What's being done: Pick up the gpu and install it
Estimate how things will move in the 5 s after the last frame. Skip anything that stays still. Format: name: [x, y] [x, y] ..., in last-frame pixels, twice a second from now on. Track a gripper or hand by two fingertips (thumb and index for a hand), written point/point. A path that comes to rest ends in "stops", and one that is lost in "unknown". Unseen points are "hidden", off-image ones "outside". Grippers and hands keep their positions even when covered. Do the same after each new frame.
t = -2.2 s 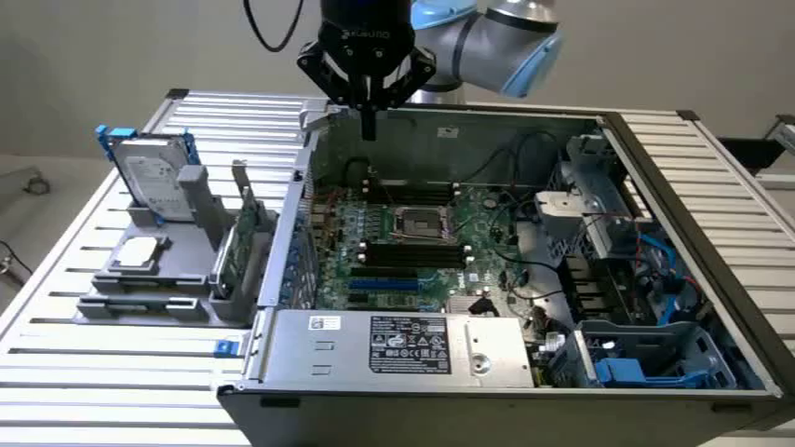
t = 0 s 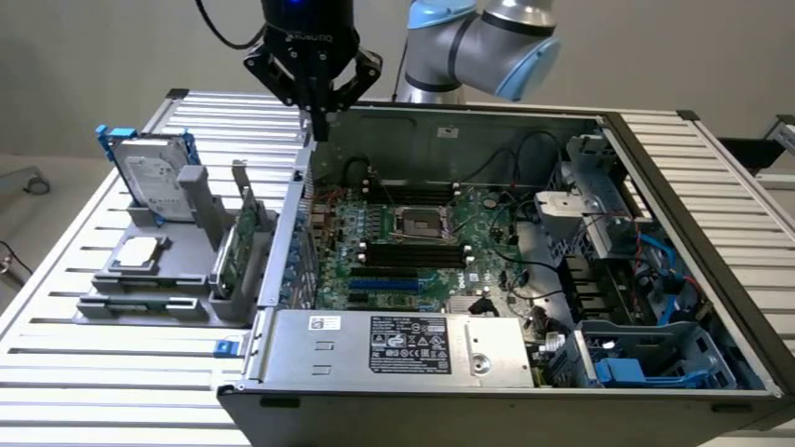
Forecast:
gripper: [323, 136]/[322, 136] [303, 141]/[303, 141] [283, 146]/[283, 145] [264, 151]/[264, 151] [244, 156]/[244, 155] [227, 163]/[226, 163] [221, 169]/[221, 169] [220, 170]/[220, 170] [220, 170]/[220, 170] [220, 170]/[219, 170] [229, 170]/[211, 169]

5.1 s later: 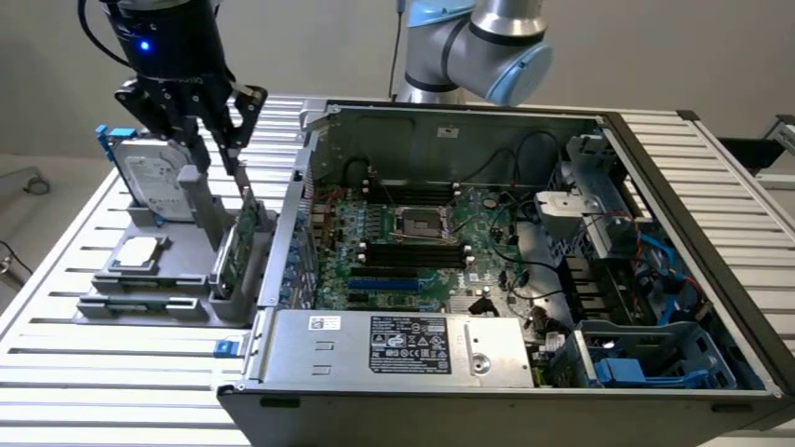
gripper: [229, 170]/[211, 169] [233, 172]/[203, 170] [229, 178]/[200, 176] [229, 185]/[200, 183] [230, 191]/[201, 189] [232, 197]/[203, 195] [233, 202]/[204, 201] [233, 208]/[205, 207] [233, 213]/[206, 212] [235, 218]/[208, 218] [237, 224]/[210, 223]

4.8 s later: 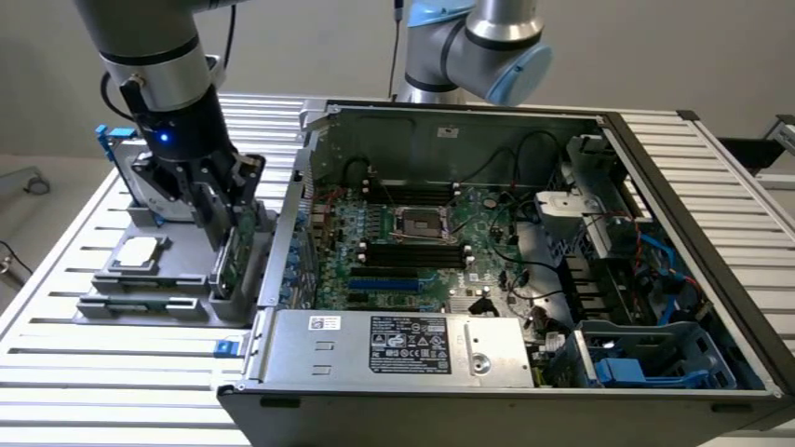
gripper: [236, 222]/[209, 221] [238, 227]/[211, 226] [240, 232]/[213, 231] [241, 237]/[215, 236] [242, 241]/[217, 240] [243, 241]/[217, 241] [244, 242]/[218, 241] [244, 241]/[219, 241] [245, 241]/[219, 240] [245, 240]/[219, 240] [239, 240]/[226, 240]

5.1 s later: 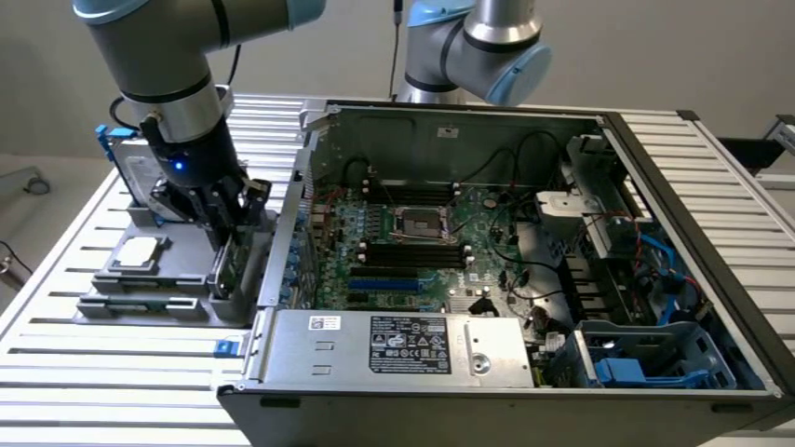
green graphics card: [236, 243] [236, 243] [235, 243] [235, 243] [233, 241] [229, 236] [226, 228] [223, 218] [219, 206] [217, 195] [219, 184]
gloved human hand: outside outside outside [236, 45]/[241, 57] [336, 27]/[342, 42] outside [679, 27]/[682, 51] outside outside outside outside
gripper: [239, 240]/[226, 240] [239, 240]/[226, 240] [239, 240]/[226, 240] [239, 240]/[226, 240] [238, 236]/[224, 236] [235, 228]/[222, 228] [232, 218]/[218, 218] [228, 206]/[214, 206] [225, 193]/[210, 193] [222, 179]/[207, 179] [222, 167]/[207, 166]

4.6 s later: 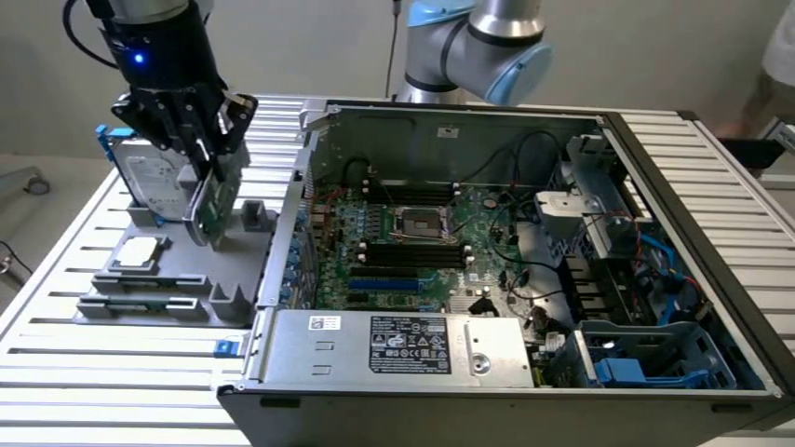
green graphics card: [216, 192] [220, 182] [225, 173] [232, 164] [244, 161] [256, 160] [270, 159] [284, 158] [301, 157] [322, 156] [347, 159]
gripper: [222, 177]/[207, 176] [223, 164]/[208, 164] [230, 153]/[214, 153] [238, 144]/[222, 143] [249, 140]/[233, 140] [262, 140]/[246, 139] [278, 137]/[261, 136] [294, 134]/[277, 133] [312, 133]/[295, 132] [334, 134]/[317, 133] [358, 137]/[341, 135]

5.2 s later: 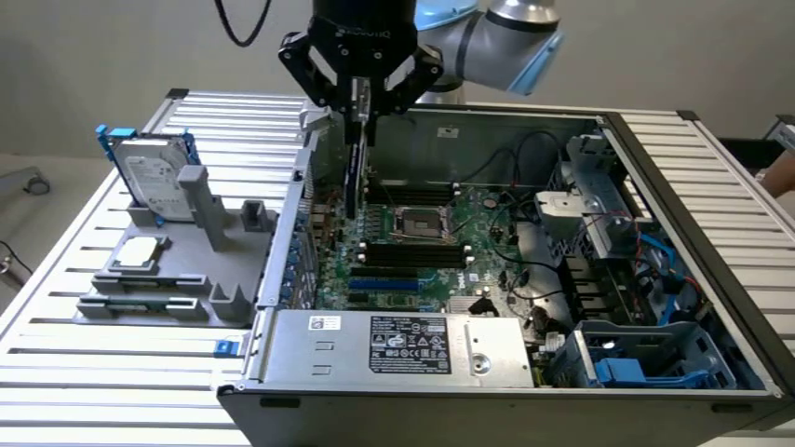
green graphics card: [356, 160] [381, 167] [401, 171] [415, 173] [422, 175] [426, 176] stops
gripper: [367, 139]/[350, 137] [389, 145]/[373, 144] [408, 151]/[392, 149] [420, 154]/[405, 153] [430, 158]/[415, 157] stops

